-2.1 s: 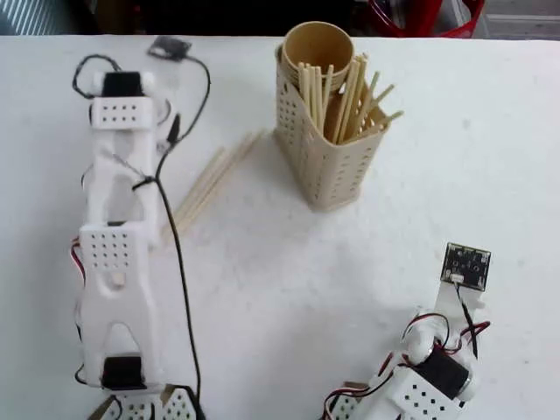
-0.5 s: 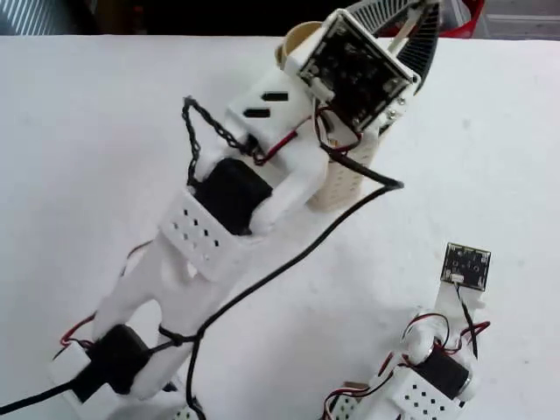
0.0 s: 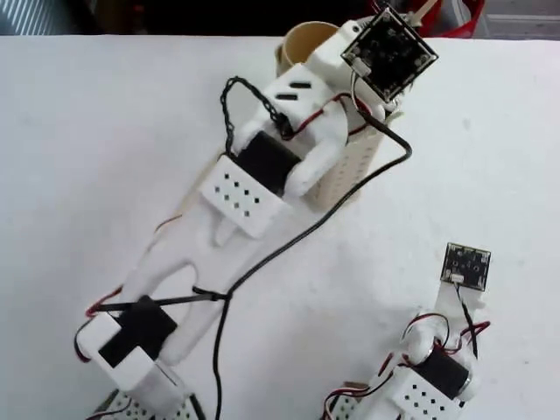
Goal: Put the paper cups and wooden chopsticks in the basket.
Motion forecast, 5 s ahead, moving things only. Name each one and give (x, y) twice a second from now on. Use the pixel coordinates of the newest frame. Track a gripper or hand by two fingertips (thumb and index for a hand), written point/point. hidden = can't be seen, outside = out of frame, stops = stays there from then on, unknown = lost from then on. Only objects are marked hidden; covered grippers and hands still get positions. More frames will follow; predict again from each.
wooden chopstick: (386, 52) hidden (315, 109) stops
wooden chopstick: hidden hidden (209, 186) (209, 186) (209, 186) (209, 186) (209, 187) (208, 187) (207, 187) (186, 185) (178, 184)
wooden chopstick: (186, 201) hidden (186, 201) (186, 201) (186, 201) (186, 201) (186, 201) (186, 201) (186, 201) (177, 203) (172, 205)
left gripper: (385, 45)/(394, 52) (362, 51)/(390, 63) (183, 100)/(209, 106) (160, 137)/(185, 143) (177, 171)/(200, 178) (178, 172)/(200, 180) (180, 173)/(201, 182) (185, 176)/(205, 185) (189, 178)/(209, 187) (185, 178)/(192, 181) (179, 173)/(186, 176)

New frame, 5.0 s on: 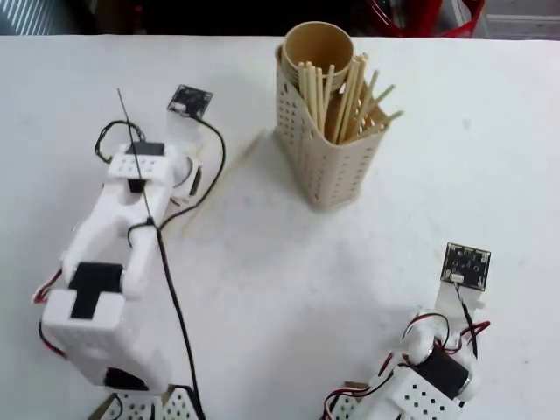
wooden chopstick: (178, 184) (218, 103) (403, 59) (390, 55) (379, 55) hidden (376, 118) stops
left gripper: (179, 173)/(186, 176) (211, 108)/(219, 111) (390, 61)/(397, 68) (388, 47)/(396, 54) (379, 46)/(387, 51) (372, 41)/(394, 49) (370, 40)/(392, 47) (162, 51)/(192, 49) (152, 144)/(175, 145) (147, 162)/(168, 163) (145, 161)/(166, 163)
right gripper: (446, 312)/(455, 314) (446, 312)/(455, 314) (446, 312)/(455, 314) (446, 312)/(455, 314) (446, 312)/(455, 314) (446, 312)/(455, 314) (446, 312)/(455, 314) (446, 312)/(455, 314) (429, 285)/(450, 282) (411, 231)/(439, 227) (399, 197)/(435, 194)

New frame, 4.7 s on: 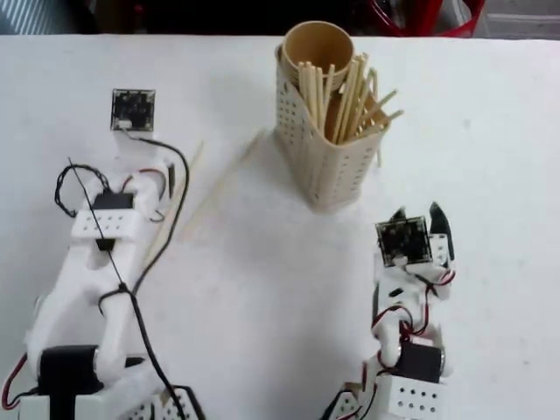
wooden chopstick: (315, 109) (315, 109) (315, 109) (315, 109) (313, 107) (313, 107) (310, 107) (303, 108) stops
wooden chopstick: (376, 118) (376, 118) (376, 118) (376, 117) (373, 112) (370, 108) (368, 109) (364, 110) stops
beige perforated basket: (329, 129) (329, 129) (329, 129) (328, 128) (326, 125) (325, 125) (323, 126) (318, 127) stops
stack of brown paper cups: (318, 60) (318, 60) (318, 60) (317, 59) (314, 57) (313, 57) (310, 57) (307, 57) stops
right gripper: (403, 207)/(434, 202) (396, 191)/(436, 188) (390, 175)/(437, 174) (384, 159)/(438, 160) (393, 146)/(435, 148) (400, 139)/(430, 141) (386, 142)/(420, 140) (378, 149)/(406, 146) (372, 151)/(396, 146) (375, 133)/(405, 128) (376, 120)/(410, 115)

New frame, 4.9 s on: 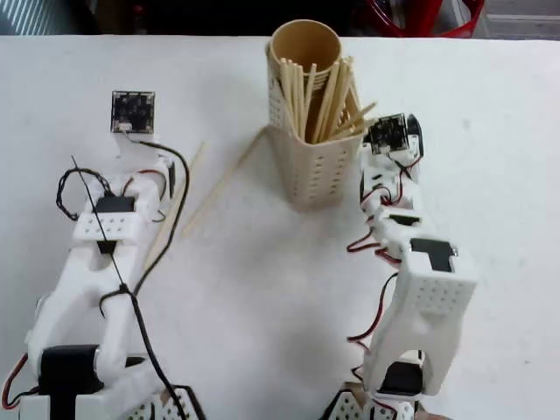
wooden chopstick: (360, 110) (360, 110) (358, 108) (358, 107) (358, 107) (355, 103) (352, 99) stops
beige perforated basket: (315, 128) (315, 128) (314, 126) (314, 126) (314, 126) (312, 123) (309, 119) stops
stack of brown paper cups: (305, 58) (305, 58) (304, 56) (304, 56) (304, 56) (301, 53) (298, 50) stops
left gripper: (145, 163)/(166, 165) (145, 163)/(166, 165) (145, 163)/(166, 165) (145, 163)/(166, 165) (145, 163)/(166, 165) (145, 163)/(166, 165) (145, 163)/(166, 165) (145, 163)/(166, 165) (145, 162)/(166, 164) (156, 169)/(177, 173) (179, 181)/(199, 189)
right gripper: (376, 119)/(411, 114) (373, 123)/(406, 118) (373, 117)/(403, 109) (378, 139)/(420, 133) (367, 155)/(440, 150) (365, 140)/(448, 146) (373, 127)/(436, 135) (387, 123)/(402, 121) (426, 135)/(431, 135) (428, 168)/(434, 169) (431, 211)/(437, 212)

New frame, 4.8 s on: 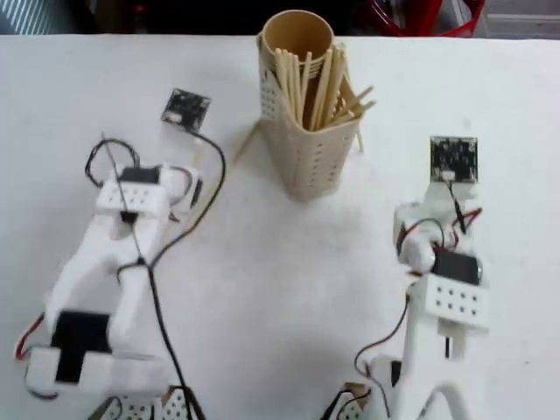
wooden chopstick: (222, 179) (222, 179) (222, 179) hidden hidden (226, 51) hidden (345, 54) (361, 82) (351, 89) (347, 91)
left gripper: (174, 180)/(194, 187) (187, 183)/(206, 192) (200, 186)/(218, 197) (198, 177)/(211, 184) (196, 167)/(204, 171) (220, 57)/(229, 60) (347, 12)/(357, 17) (351, 31)/(360, 36) (320, 19)/(345, 22) (200, 68)/(225, 72) (139, 123)/(163, 125)
right gripper: (432, 192)/(438, 193) (429, 239)/(436, 240) (426, 285)/(433, 286) (424, 289)/(431, 289) (422, 292)/(429, 292) (422, 293)/(429, 293) (422, 293)/(429, 293) (422, 293)/(429, 293) (422, 293)/(429, 293) (447, 251)/(460, 250) (462, 192)/(484, 199)

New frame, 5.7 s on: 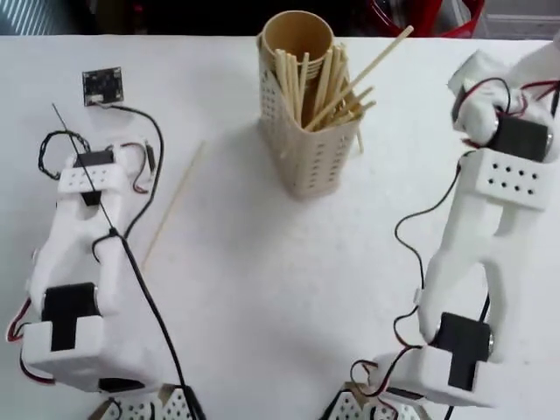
right gripper: (468, 82)/(494, 100) (385, 73)/(411, 90) (379, 63)/(403, 79) (384, 50)/(403, 62) (388, 39)/(402, 46) (398, 26)/(409, 31) (386, 50)/(398, 58) (395, 49)/(410, 57) (404, 47)/(421, 57) (427, 34)/(447, 43) (392, 64)/(413, 76)
human hand: outside outside (372, 404)/(406, 418) (379, 391)/(388, 417) outside outside outside outside outside outside outside

